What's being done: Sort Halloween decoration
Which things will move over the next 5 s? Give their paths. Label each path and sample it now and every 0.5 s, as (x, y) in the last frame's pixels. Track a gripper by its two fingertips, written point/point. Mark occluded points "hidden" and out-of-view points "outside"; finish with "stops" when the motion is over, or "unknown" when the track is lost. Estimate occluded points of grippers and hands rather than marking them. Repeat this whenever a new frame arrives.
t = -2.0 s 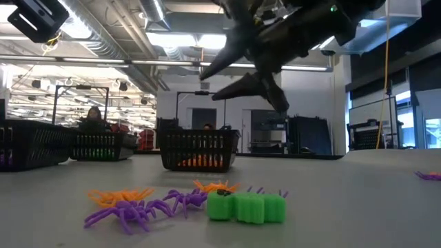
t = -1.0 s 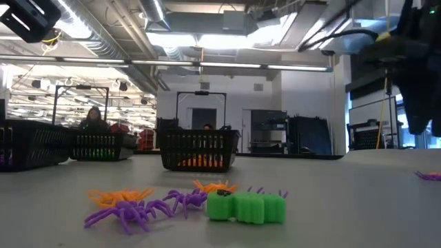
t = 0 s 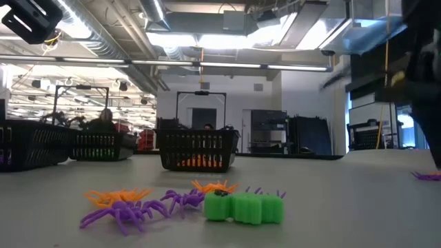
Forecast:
purple toy spider: (427, 176) (427, 176) (426, 177) (427, 176) (430, 175) (432, 174) (434, 173) (422, 174) (413, 176) (413, 176) (404, 177)
robot's right gripper: outside (435, 177)/outside outside (433, 151)/outside (426, 154)/outside outside outside outside (428, 154)/(439, 154) (426, 184)/outside outside

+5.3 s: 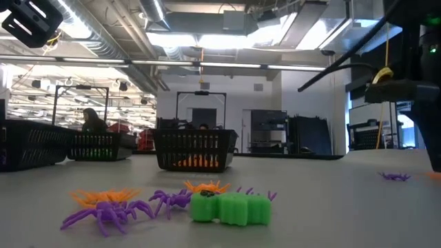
orange toy spider: (436, 176) (434, 172) (303, 83) (206, 71) (196, 161) stops
robot's right gripper: outside outside (304, 77)/(304, 77) (209, 65)/(210, 66) (204, 63)/(217, 80) (268, 73)/(282, 85) (360, 94)/(375, 99) (369, 105)/(384, 115) (404, 174)/(422, 180) (406, 189)/(418, 192) (395, 171)/(406, 173)

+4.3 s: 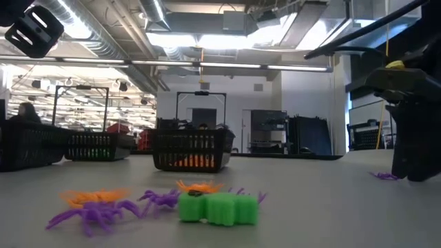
purple toy spider: (386, 176) (388, 176) (390, 175) (389, 171) (335, 130) (260, 76) hidden (85, 4) (81, 11) stops
black plastic basket: (31, 145) (31, 145) (31, 145) (31, 145) (31, 145) (31, 145) (31, 145) (31, 145) (29, 140) (31, 134) (42, 143)
robot's left gripper: outside outside outside outside outside outside outside outside outside (2, 158)/outside (48, 154)/(44, 152)
robot's right gripper: (404, 193)/(421, 197) (408, 173)/(417, 175) (373, 175)/(393, 177) (394, 191)/(400, 191) (329, 151)/(331, 152) (235, 45)/(236, 48) outside (81, 3)/(83, 6) (84, 9)/(86, 12) stops

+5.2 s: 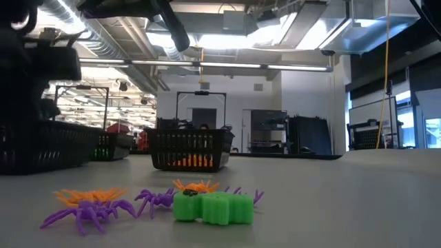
purple toy spider: (81, 14) (80, 13) (62, 36) (33, 96) (10, 161) stops
robot's left gripper: (47, 147)/(43, 144) (53, 62)/(45, 56) outside outside outside outside outside outside outside outside outside
robot's right gripper: (83, 12)/(85, 15) (82, 11)/(85, 14) (67, 34)/(70, 36) (39, 34)/(59, 57) (108, 2)/(133, 35) outside outside outside outside outside outside

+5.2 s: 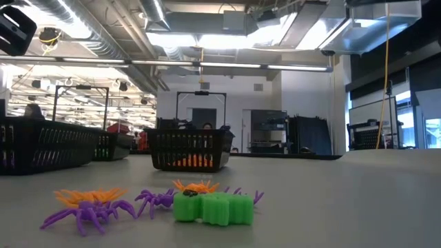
purple toy spider: hidden hidden hidden hidden (182, 14) (85, 20) (40, 56) (26, 121) (14, 158) stops
robot's right gripper: outside outside outside (403, 100)/(403, 100) (180, 25)/(180, 25) (80, 22)/(81, 22) (46, 56)/(49, 58) (26, 39)/(57, 64) (103, 41)/(126, 61) (415, 16)/(409, 45) outside

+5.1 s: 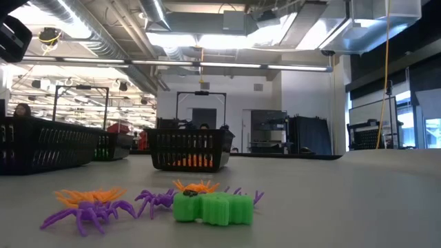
green plastic toy: hidden hidden hidden hidden (434, 131) (242, 37) (133, 31) (82, 9) (74, 3) (76, 5) (77, 6)
robot's left gripper: outside outside outside outside outside outside outside (70, 4)/outside (90, 16)/(65, 10) (94, 18)/(67, 9) (96, 7)/outside
robot's right gripper: outside outside outside outside outside (221, 42)/(225, 49) (134, 32)/(137, 39) outside/(77, 10) outside/(80, 10) (76, 5)/(81, 15) (76, 5)/(81, 15)

